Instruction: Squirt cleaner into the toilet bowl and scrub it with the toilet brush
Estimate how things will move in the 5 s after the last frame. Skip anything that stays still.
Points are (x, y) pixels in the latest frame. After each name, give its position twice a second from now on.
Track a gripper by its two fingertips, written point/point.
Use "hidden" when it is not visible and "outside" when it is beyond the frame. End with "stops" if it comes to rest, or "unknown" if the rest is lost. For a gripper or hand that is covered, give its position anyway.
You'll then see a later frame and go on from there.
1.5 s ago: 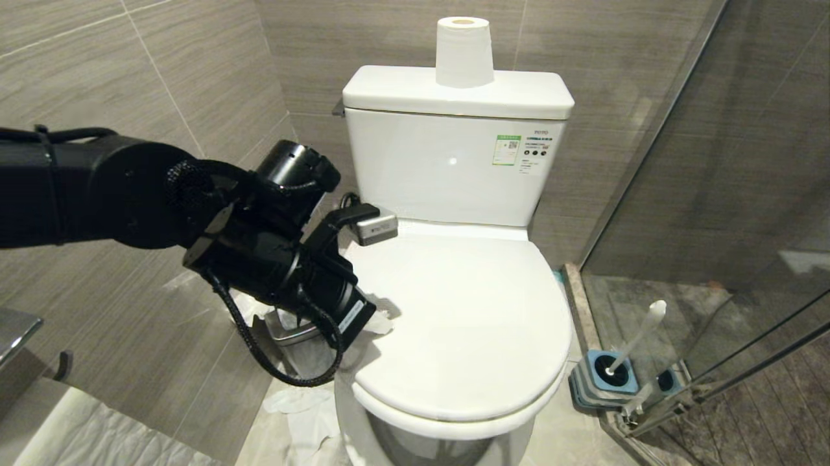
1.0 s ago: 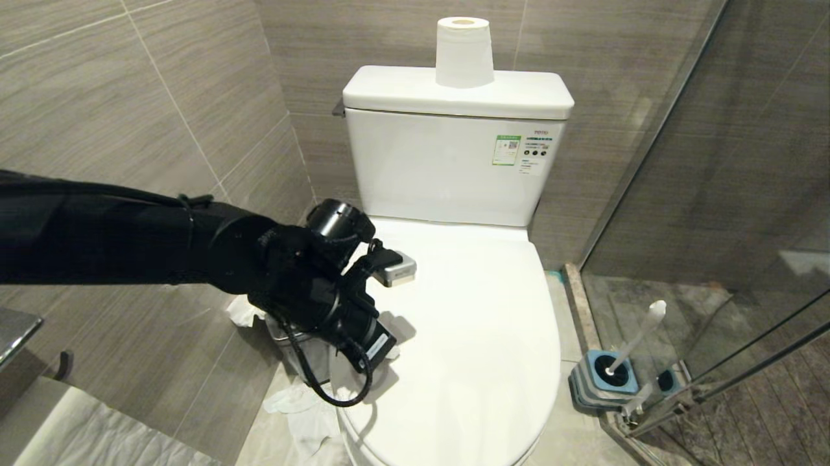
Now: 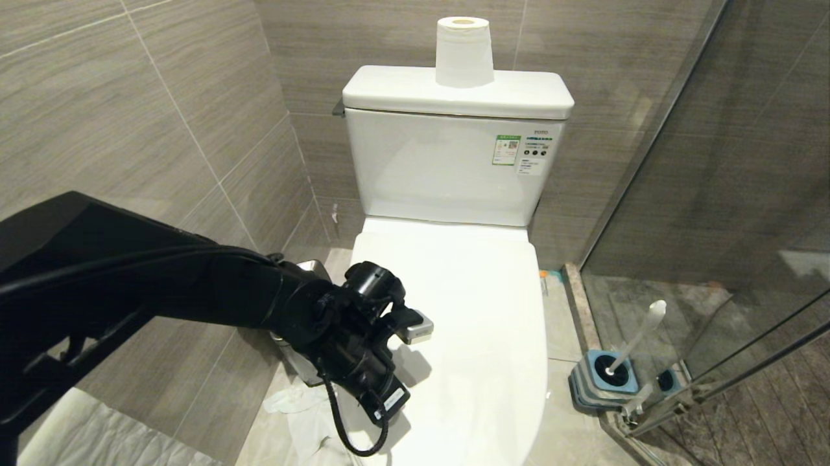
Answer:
robot's left gripper: (397, 399)/(398, 400) (401, 404)/(402, 405) (407, 412)/(408, 413) (414, 413)/(415, 415) (408, 342)/(410, 343) (326, 261)/(328, 263) (193, 160)/(195, 161) (147, 165)/(149, 166) (64, 198)/(67, 199) outside outside

